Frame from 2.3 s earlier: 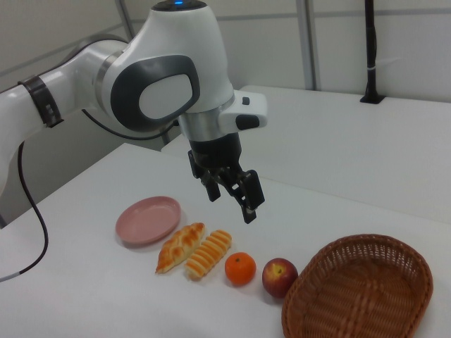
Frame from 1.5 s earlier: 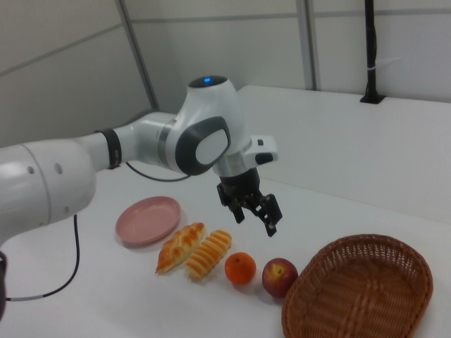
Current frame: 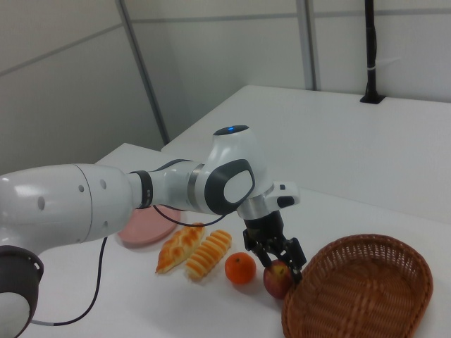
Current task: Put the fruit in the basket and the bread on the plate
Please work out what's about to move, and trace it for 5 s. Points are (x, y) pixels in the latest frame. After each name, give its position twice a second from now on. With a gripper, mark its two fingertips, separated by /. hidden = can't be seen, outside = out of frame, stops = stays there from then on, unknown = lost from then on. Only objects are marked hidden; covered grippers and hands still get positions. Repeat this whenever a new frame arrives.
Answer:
red apple: (280, 280) (281, 280) (281, 280) (281, 280) (281, 279) (280, 272) (278, 265) (304, 286) (332, 308) (343, 314) (336, 302)
gripper: (297, 280)/(269, 269) (295, 274)/(267, 263) (287, 278)/(259, 268) (286, 280)/(258, 270) (289, 279)/(261, 270) (290, 280)/(265, 271) (289, 270)/(265, 261) (302, 249)/(278, 237) (364, 303)/(332, 287) (354, 312)/(318, 296) (281, 249)/(253, 238)

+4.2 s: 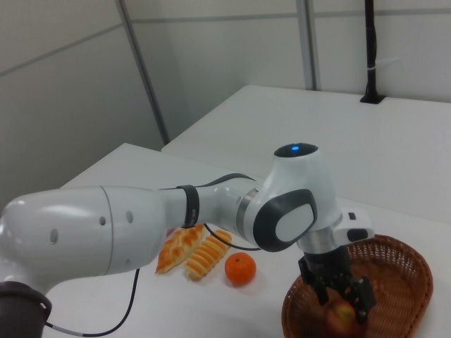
red apple: (346, 320) (339, 308) (332, 296) (328, 289) stops
striped bread roll: (209, 254) (209, 254) (209, 254) (208, 254) (208, 253) (202, 248) (177, 228) (151, 208) (161, 222) stops
gripper: (362, 320)/(328, 303) (325, 280)/(293, 266) (240, 240)/(213, 232) (221, 255)/(196, 248) (213, 265)/(194, 260) (207, 255)/(201, 253) (177, 229)/(172, 228) (150, 216)/(146, 215) (166, 225)/(151, 221) (171, 208)/(153, 198) (226, 240)/(206, 230)

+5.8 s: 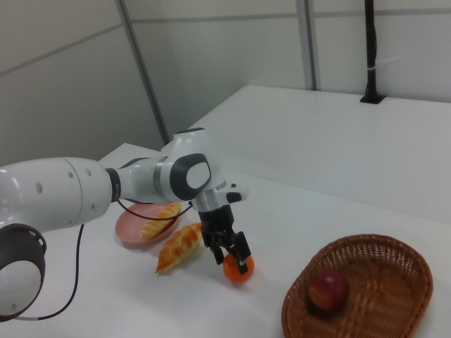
orange: (238, 266) (254, 268) (288, 268) (326, 269) (364, 269) (364, 284) stops
pointed braided bread: (180, 247) (180, 247) (180, 247) (180, 247) (180, 247) (180, 247) (180, 247) (181, 247) (181, 248) (181, 248) (165, 232)
gripper: (244, 273)/(223, 264) (259, 276)/(242, 269) (255, 252)/(239, 244) (320, 243)/(302, 229) (364, 283)/(345, 266) (353, 271)/(328, 251) (249, 231)/(227, 217) (186, 247)/(163, 238) (180, 253)/(158, 246) (181, 256)/(170, 253) (186, 250)/(181, 248)

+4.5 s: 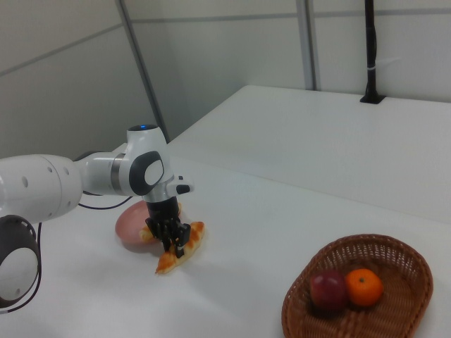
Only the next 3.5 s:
pointed braided bread: (181, 248) (165, 232) (149, 217) (145, 211) (149, 214) (146, 215) (141, 216) (138, 217)
gripper: (181, 256)/(170, 253) (186, 250)/(181, 248) (147, 220)/(143, 218) (143, 218)/(139, 217) (146, 215)/(137, 213) (125, 180)/(109, 168) (178, 196)/(156, 183) (190, 217)/(166, 201)

